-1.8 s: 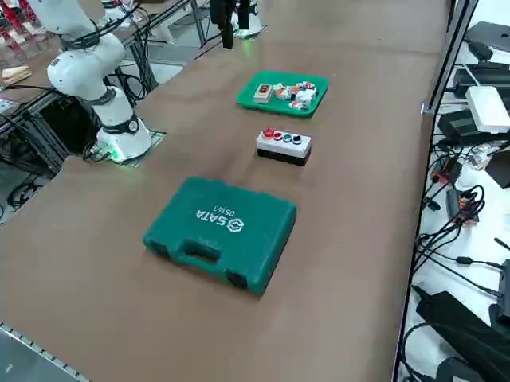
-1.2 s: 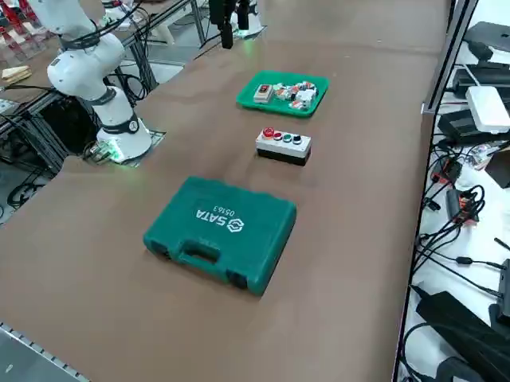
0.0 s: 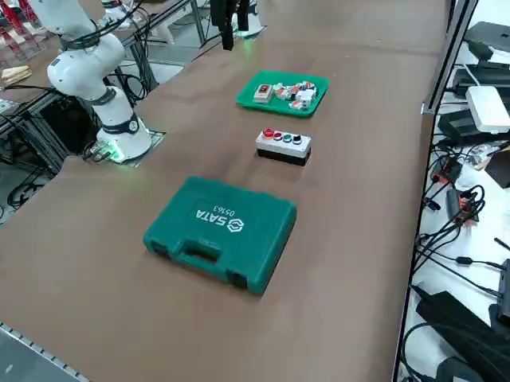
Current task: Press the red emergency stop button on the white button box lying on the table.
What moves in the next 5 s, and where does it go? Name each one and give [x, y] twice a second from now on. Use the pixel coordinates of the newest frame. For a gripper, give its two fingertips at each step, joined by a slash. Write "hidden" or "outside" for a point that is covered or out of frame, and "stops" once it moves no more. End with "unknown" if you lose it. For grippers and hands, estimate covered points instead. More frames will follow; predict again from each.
gripper: [228, 50]/[244, 32] [231, 60]/[245, 43] [234, 61]/[237, 58] [234, 60]/[234, 60] [246, 80]/[246, 79] [257, 104]/[257, 104] [263, 117]/[263, 117] [267, 122]/[267, 122] [267, 128]/[267, 128] stops

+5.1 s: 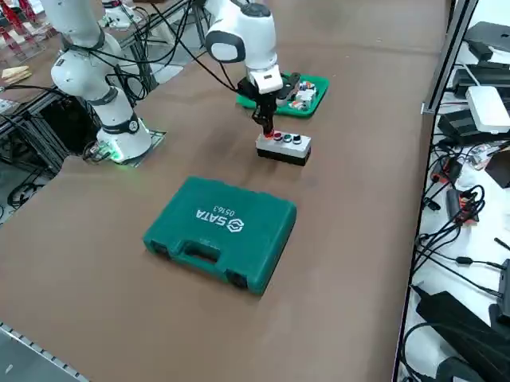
gripper: [268, 132]/[269, 131] [269, 131]/[269, 131] [270, 132]/[270, 132] [271, 132]/[271, 132] [271, 132]/[271, 132] [268, 125]/[268, 125] [266, 108]/[270, 101] [246, 93]/[262, 77] [240, 78]/[258, 64] [240, 57]/[261, 43] [235, 54]/[252, 38]

